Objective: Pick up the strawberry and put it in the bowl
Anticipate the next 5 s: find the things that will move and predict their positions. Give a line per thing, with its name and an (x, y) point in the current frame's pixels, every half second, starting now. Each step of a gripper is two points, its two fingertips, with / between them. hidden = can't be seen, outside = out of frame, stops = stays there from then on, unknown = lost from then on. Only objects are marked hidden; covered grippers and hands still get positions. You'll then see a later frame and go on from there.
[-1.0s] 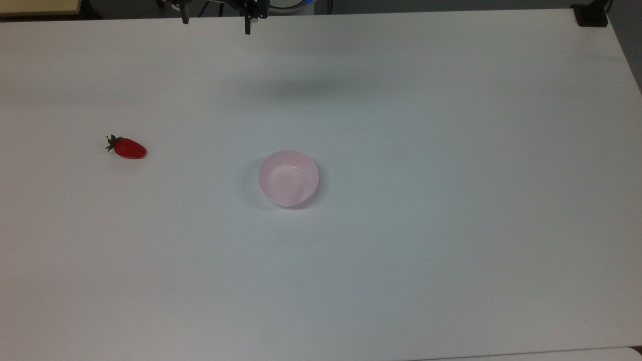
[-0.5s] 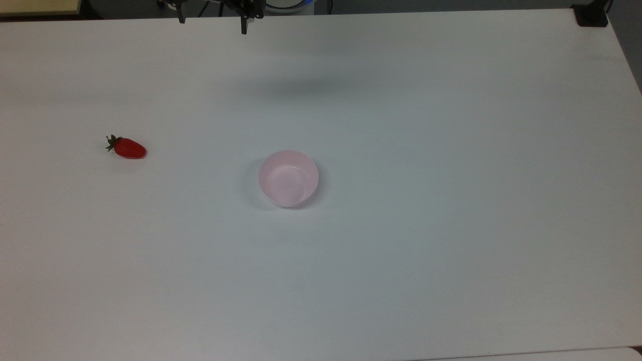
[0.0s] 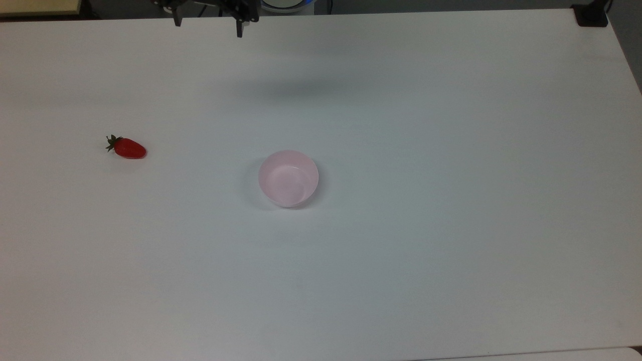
gripper: (181, 23)/(236, 34) (136, 46)/(188, 60) (94, 89)/(142, 96) (97, 135)/(141, 123) (108, 157)/(138, 138) (120, 158)/(141, 146) (124, 158)/(146, 149) (110, 143)/(148, 128) (121, 141)/(156, 136) (119, 148)/(153, 144) (125, 147)/(145, 145)

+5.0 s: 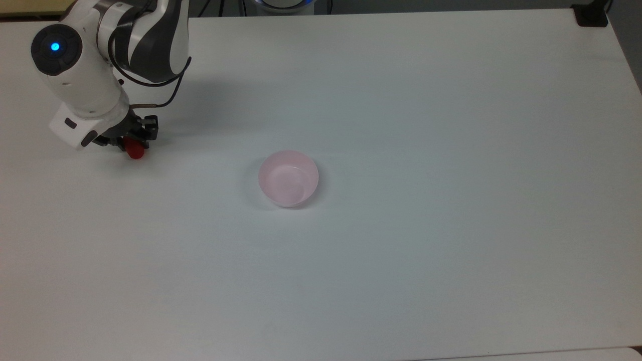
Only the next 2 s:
red strawberry: (132, 144) (150, 146) (243, 159) (297, 185) (300, 186)
gripper: (125, 147)/(145, 145) (138, 147)/(159, 146) (236, 162)/(258, 160) (269, 161)/(313, 160) (229, 63)/(283, 69)

